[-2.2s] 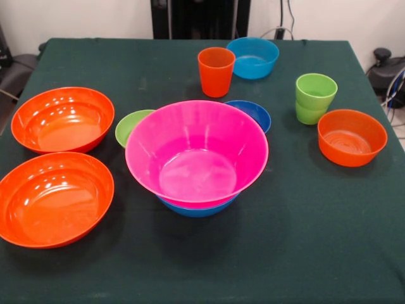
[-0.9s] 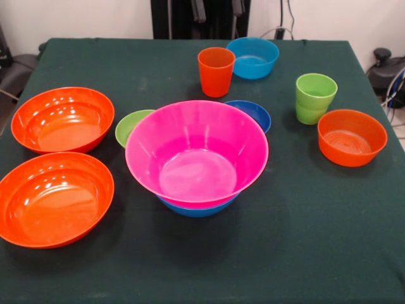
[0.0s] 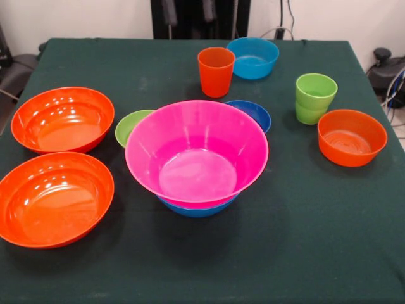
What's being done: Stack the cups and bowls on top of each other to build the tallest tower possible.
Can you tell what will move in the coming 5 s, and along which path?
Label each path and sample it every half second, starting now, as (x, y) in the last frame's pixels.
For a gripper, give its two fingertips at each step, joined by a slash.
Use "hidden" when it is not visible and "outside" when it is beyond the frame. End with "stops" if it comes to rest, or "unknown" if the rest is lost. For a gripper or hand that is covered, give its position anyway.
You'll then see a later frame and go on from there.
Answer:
gripper: (209, 17)/(180, 21) (158, 31)/(128, 33) (126, 46)/(98, 49) (138, 75)/(110, 81) (151, 95)/(126, 103) (154, 106)/(129, 115) (127, 90)/(98, 98) (72, 21)/(34, 32) (78, 3)/(40, 16) (91, 8)/(54, 23) (95, 13)/(60, 27)

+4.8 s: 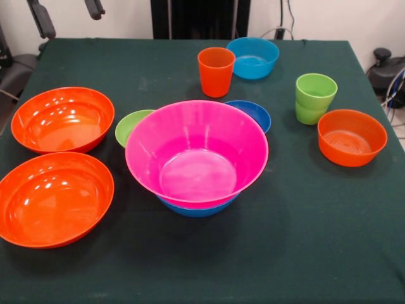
gripper: (95, 12)/(59, 27) (94, 16)/(58, 30) (90, 26)/(54, 39) (91, 33)/(57, 46) (106, 41)/(73, 56) (120, 53)/(86, 69) (139, 82)/(103, 98) (116, 104)/(78, 121) (99, 106)/(60, 124) (113, 36)/(72, 48) outside

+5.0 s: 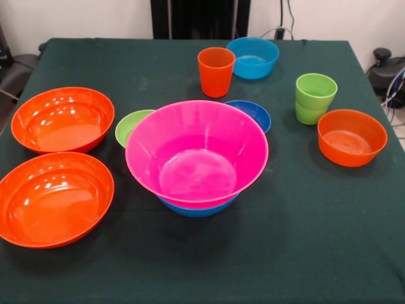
gripper: outside outside outside outside (120, 19)/(93, 23) (116, 37)/(91, 42) (99, 53)/(74, 58) (74, 69)/(49, 74) (75, 79)/(50, 84) (91, 84)/(65, 90) (102, 89)/(77, 96)

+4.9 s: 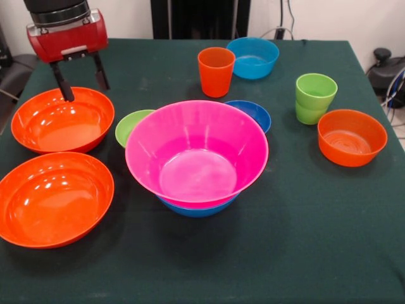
gripper: (105, 90)/(79, 98) (109, 105)/(83, 112) (112, 131)/(85, 138) (109, 141)/(83, 148) (103, 140)/(78, 146) (100, 137)/(75, 143) (110, 135)/(84, 142) (125, 145)/(98, 152) (109, 167)/(80, 173) (78, 149)/(48, 154) (69, 83)/(38, 88)

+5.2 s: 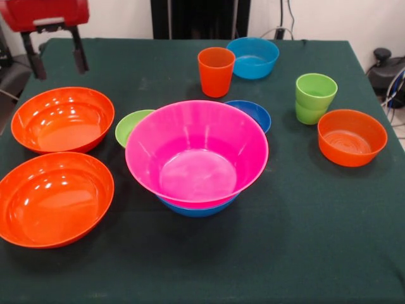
gripper: (82, 70)/(52, 75) (111, 65)/(83, 70) (131, 61)/(105, 67) (129, 54)/(106, 59) (119, 56)/(98, 60) (121, 60)/(99, 64) (117, 58)/(94, 62) (111, 71)/(88, 75) (110, 78)/(88, 82) (108, 83)/(87, 87) (102, 92)/(81, 97)

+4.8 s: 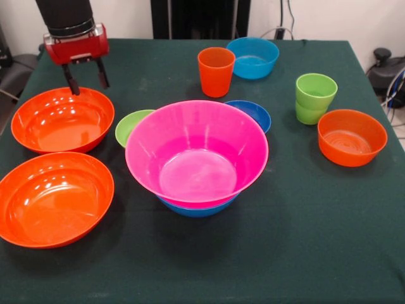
wide shallow orange bowl: (63, 121) (63, 121) (69, 120) (70, 120) (70, 120) (70, 120) (70, 120) (70, 120) (70, 120) (70, 120) (70, 114)
gripper: (105, 87)/(84, 92) (101, 107)/(79, 111) (107, 121)/(86, 126) (107, 121)/(86, 126) (108, 119)/(87, 124) (117, 90)/(96, 96) (118, 73)/(97, 80) (127, 71)/(105, 78) (142, 75)/(121, 82) (146, 89)/(125, 97) (147, 99)/(127, 107)

